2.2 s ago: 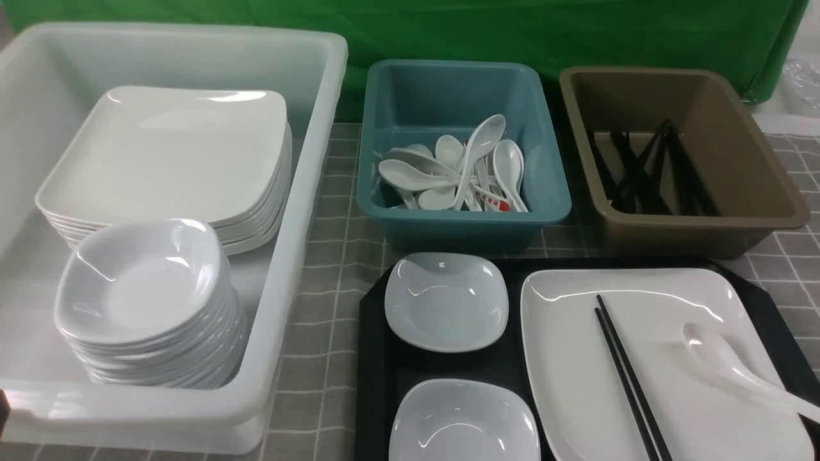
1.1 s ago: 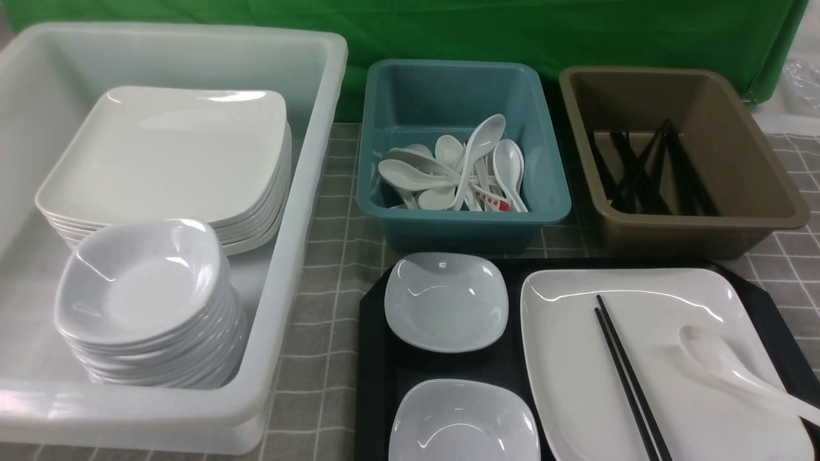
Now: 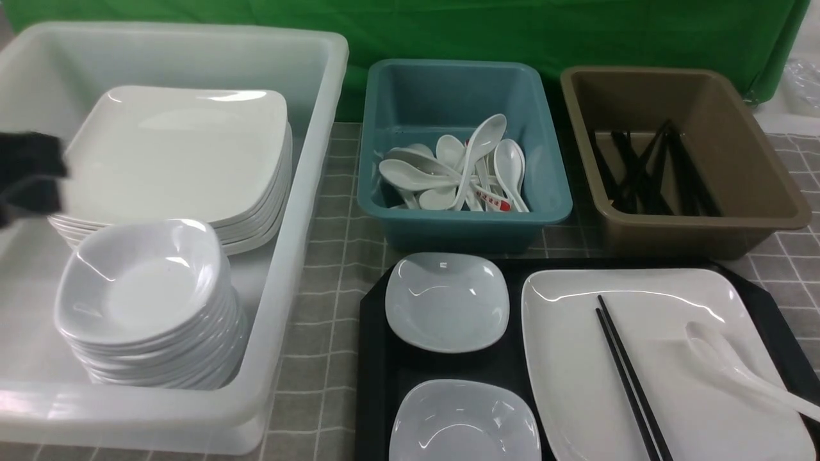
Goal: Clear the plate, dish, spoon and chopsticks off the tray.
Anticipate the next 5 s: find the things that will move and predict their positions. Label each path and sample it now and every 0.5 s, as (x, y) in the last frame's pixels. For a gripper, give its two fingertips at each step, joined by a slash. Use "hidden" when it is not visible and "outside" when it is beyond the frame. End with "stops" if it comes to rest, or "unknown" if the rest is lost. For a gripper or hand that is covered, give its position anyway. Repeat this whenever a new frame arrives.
white soup spoon: (748, 374) (748, 374) (748, 374) (748, 374) (696, 325) (609, 244) (522, 163) (494, 157) (497, 169) stops
pair of black chopsticks: (633, 383) (633, 383) (633, 383) (633, 383) (633, 383) (633, 383) (633, 383) (633, 383) (633, 383) (640, 382) (663, 228)
robot's left gripper: (55, 193)/(58, 192) (421, 306)/(421, 306) (502, 328)/(502, 328) (571, 186)/(571, 186) (561, 216)/(561, 216) (506, 181)/(506, 181) (351, 187)/(352, 187) (361, 240)/(361, 240) (422, 343)/(422, 343) (417, 357)/(417, 357) (456, 230)/(457, 230)
robot's right gripper: outside outside (798, 370)/(813, 363) (726, 375)/(768, 353) (730, 391)/(766, 372) (662, 289)/(681, 284) (489, 44)/(508, 44) (523, 116)/(562, 112) (623, 366)/(659, 354) (618, 389)/(637, 383) (631, 233)/(645, 229)

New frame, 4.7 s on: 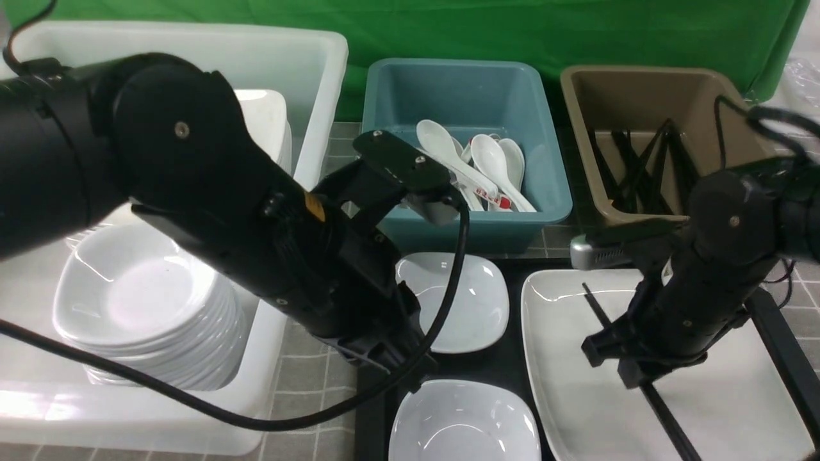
pair of black chopsticks: (643, 382) (676, 125) (664, 113) (653, 172) stops
small white dish: (464, 433) (464, 433) (464, 433) (464, 433) (464, 433) (461, 433) (461, 422) (463, 394) (201, 158) (135, 250) (132, 277)
robot's left gripper: (419, 351)/(419, 351) (466, 122)/(466, 122) (464, 169)/(464, 169) (399, 322)/(399, 322) (415, 343)/(421, 347) (406, 371)/(439, 397) (423, 393)/(436, 403) (434, 332)/(438, 334) (127, 119)/(132, 119) (58, 243)/(62, 240) outside/(22, 215)
robot's right gripper: (625, 377)/(638, 374) (661, 100)/(675, 98) (662, 64)/(691, 65) (766, 112)/(773, 111) (731, 386)/(733, 385) (735, 394)/(739, 393) (735, 386)/(739, 385) (734, 378)/(740, 377) (576, 270)/(578, 268) (319, 224)/(322, 220) (487, 189)/(491, 183)

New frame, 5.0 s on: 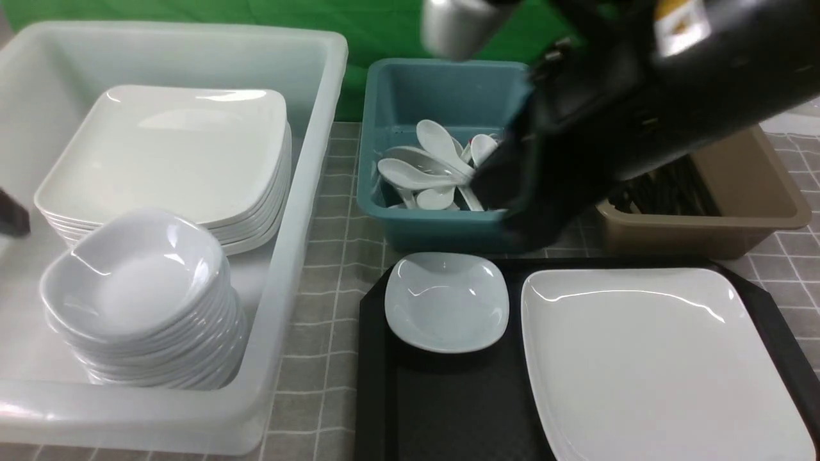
small white dish: (446, 302) (446, 302) (446, 302) (446, 302) (415, 286) (179, 157) (109, 174) (130, 256) (126, 274) hidden hidden
robot's left gripper: outside/(22, 215) (385, 243)/(386, 244) (436, 333)/(454, 359) (439, 316)/(463, 361) (447, 310)/(449, 313) (280, 35)/(283, 37) (170, 220)/(172, 222) (144, 219)/(208, 242) (392, 221)/(398, 222) (512, 266)/(525, 269) (496, 291)/(545, 305)
robot's right gripper: (487, 189)/(491, 183) outside (786, 311)/(792, 307) (684, 295)/(688, 291) (685, 251)/(690, 248) (622, 123)/(624, 122) (338, 171)/(340, 170) (368, 190)/(371, 189) (693, 146)/(696, 144) (807, 274)/(812, 272) (812, 266)/(817, 265)

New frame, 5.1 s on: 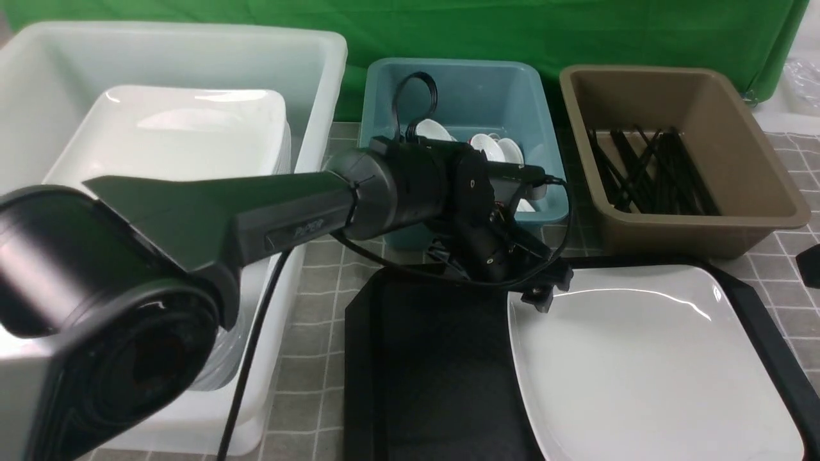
large white square plate: (647, 368) (662, 378) (589, 265) (398, 189) (207, 112) (142, 103) (161, 139) (168, 151) stops
robot's left gripper: (501, 289)/(549, 301) (540, 299)/(554, 301) (512, 131)/(515, 132) outside outside (26, 117)/(32, 107) outside/(23, 115) (118, 44)/(127, 41) (233, 117)/(233, 117) (119, 232)/(119, 232) (66, 200)/(67, 200)
robot's right gripper: (812, 266)/(816, 264) (810, 264)/(817, 262) (758, 125)/(761, 125) (505, 56)/(508, 54) (358, 43)/(361, 42) (342, 24)/(345, 22) (342, 22)/(345, 21) outside outside outside outside

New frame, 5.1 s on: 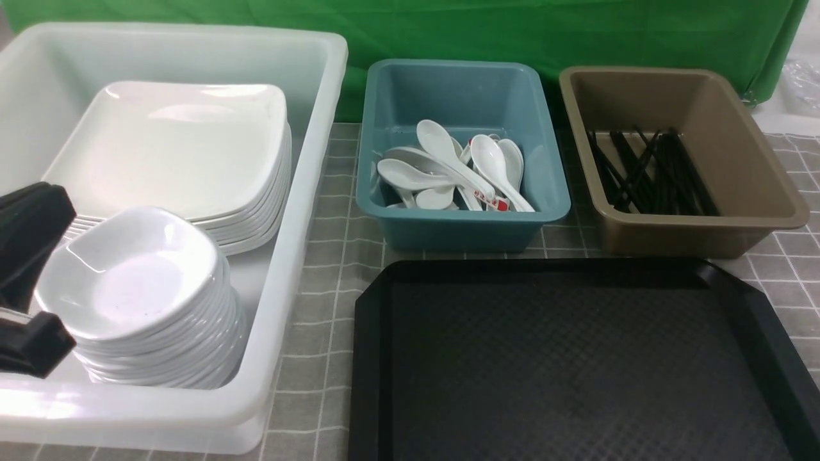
robot's left gripper: (65, 200)/(66, 200) (56, 209)/(57, 209) outside outside stops

